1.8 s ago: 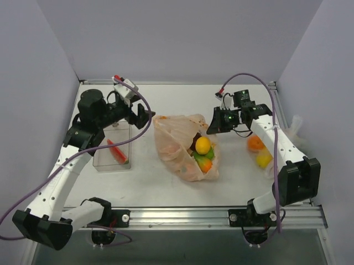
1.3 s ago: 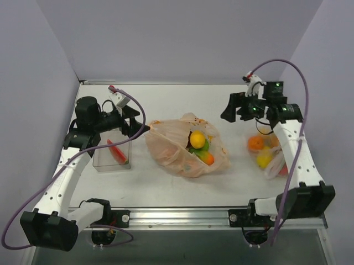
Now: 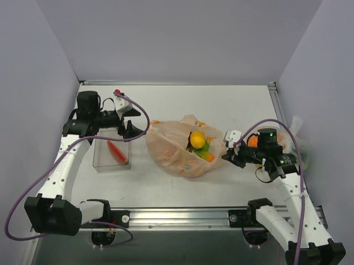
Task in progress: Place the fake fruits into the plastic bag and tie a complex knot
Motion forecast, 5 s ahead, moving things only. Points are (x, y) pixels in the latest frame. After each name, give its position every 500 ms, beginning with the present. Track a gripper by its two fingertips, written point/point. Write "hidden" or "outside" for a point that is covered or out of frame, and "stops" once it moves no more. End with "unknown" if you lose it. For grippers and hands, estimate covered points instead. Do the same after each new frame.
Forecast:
translucent orange plastic bag: (186, 147) (187, 146) (188, 145) (184, 153) (182, 161) (180, 165) (178, 166) stops
yellow fake lemon: (197, 139) (197, 138) (197, 137) (188, 145) (183, 154) (184, 155) (183, 155) (183, 155) hidden hidden hidden
green fake fruit: (203, 146) (203, 144) (204, 143) hidden hidden (191, 153) (190, 152) (190, 152) hidden hidden hidden
dark purple fake fruit: (191, 140) (190, 139) (188, 138) hidden hidden (172, 158) hidden hidden hidden hidden hidden
robot's left gripper: (141, 114)/(147, 132) (156, 119)/(159, 138) (158, 123)/(158, 123) (140, 121)/(140, 121) (142, 166)/(142, 166) (138, 173)/(138, 173) (141, 114)/(147, 139) (176, 143)/(180, 161) (178, 166)/(178, 166) (179, 153)/(179, 153) (179, 158)/(179, 158)
robot's right gripper: (222, 157)/(222, 155) (221, 155)/(222, 153) (224, 143)/(225, 141) (236, 129)/(238, 127) (231, 145)/(233, 144) (227, 154)/(228, 153) (225, 151)/(226, 150) (225, 153)/(226, 152) (224, 148)/(225, 147) (222, 162)/(233, 146) (210, 154)/(217, 136)

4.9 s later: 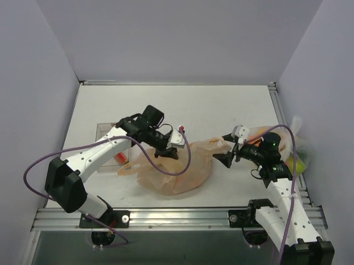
translucent orange plastic bag: (175, 167) (178, 163) (189, 155) (191, 161) (192, 161) (192, 160) (191, 160) (189, 159) stops
robot's left gripper: (178, 158)/(178, 158) (184, 146)/(184, 146) (186, 160)/(186, 160) (190, 167)/(190, 167) (189, 168)/(189, 168) (189, 168)/(189, 168) (193, 159)/(189, 170) (140, 124)/(147, 141) (132, 141)/(143, 152) (136, 160)/(149, 149) (154, 163)/(167, 150)
robot's right gripper: (213, 155)/(221, 137) (202, 141)/(203, 139) (207, 141)/(208, 141) (207, 148)/(208, 149) (204, 146)/(207, 150) (200, 142)/(206, 148) (200, 143)/(202, 143) (201, 142)/(202, 142) (202, 143)/(203, 143) (200, 144)/(201, 144) (195, 148)/(196, 147)

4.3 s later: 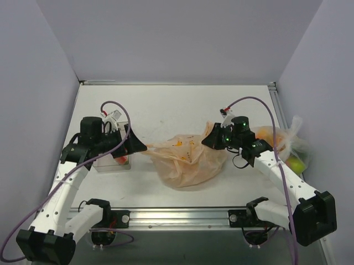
robot's left gripper: (133, 151)/(146, 147) (148, 159)/(160, 146) (154, 153)/(168, 140) (155, 152)/(170, 140) (154, 155)/(169, 144) (155, 147)/(170, 138) (161, 142)/(162, 141) (167, 143)/(167, 143) (181, 156)/(181, 156) (183, 159)/(183, 159) (183, 160)/(183, 160)
robot's right gripper: (202, 142)/(203, 142) (197, 146)/(198, 146) (191, 150)/(193, 150) (191, 150)/(192, 150) (190, 150)/(192, 150) (191, 151)/(192, 150) (191, 151)/(192, 151) (195, 143)/(197, 143) (189, 153)/(190, 152) (199, 156)/(206, 145) (211, 156)/(213, 152)

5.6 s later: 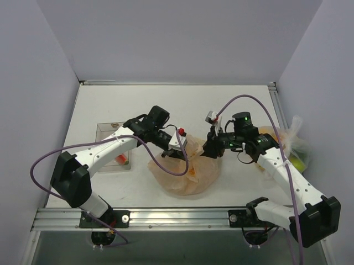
robot's left gripper: (189, 160)/(189, 160) (190, 156)/(190, 156) (196, 157)/(196, 157) (187, 141)/(182, 156) (180, 127)/(181, 141) (177, 116)/(181, 133) (194, 138)/(194, 144) (185, 136)/(185, 136) (184, 149)/(184, 149) (191, 167)/(191, 167) (189, 154)/(189, 154)
robot's right gripper: (198, 153)/(199, 151) (198, 162)/(200, 152) (193, 158)/(196, 149) (195, 154)/(195, 152) (195, 154)/(195, 152) (195, 154)/(196, 152) (194, 154)/(195, 152) (196, 155)/(197, 149) (192, 151)/(193, 147) (190, 153)/(191, 152) (191, 155)/(192, 154)

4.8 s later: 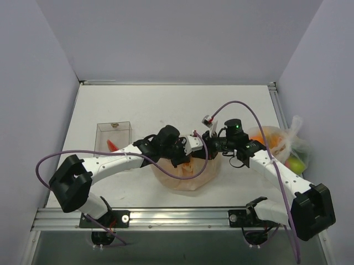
translucent orange plastic bag: (186, 167) (191, 163) (192, 164) (192, 164) (193, 165) (190, 159) (189, 160) (189, 161) (188, 162) (187, 160) (186, 157)
orange-green fake mango: hidden hidden hidden hidden (216, 178) (200, 180) (199, 184) (201, 185) (199, 186) (195, 184) (191, 182)
robot's left gripper: (189, 161)/(189, 161) (187, 154)/(187, 154) (185, 168)/(185, 168) (185, 169)/(185, 169) (193, 167)/(193, 167) (191, 140)/(191, 140) (187, 157)/(187, 157) (187, 158)/(187, 158) (189, 157)/(189, 157) (196, 160)/(196, 160) (198, 144)/(198, 144)
robot's right gripper: (192, 155)/(193, 154) (190, 151)/(191, 151) (192, 158)/(197, 156) (200, 154)/(201, 154) (195, 172)/(196, 172) (181, 147)/(184, 146) (184, 156)/(187, 154) (199, 146)/(201, 145) (187, 159)/(191, 155) (182, 155)/(187, 151) (180, 144)/(185, 140)

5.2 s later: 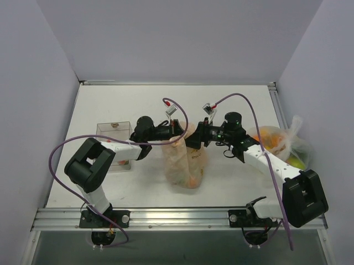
robot's left gripper: (197, 142)/(197, 142) (196, 141)/(196, 141) (197, 142)/(197, 142) (194, 143)/(194, 143) (194, 148)/(194, 148) stops
robot's right gripper: (182, 143)/(187, 138) (199, 143)/(202, 140) (187, 146)/(190, 144) (177, 142)/(181, 138) (181, 146)/(186, 141) (196, 145)/(201, 140) (194, 150)/(197, 146) (191, 148)/(194, 144) stops

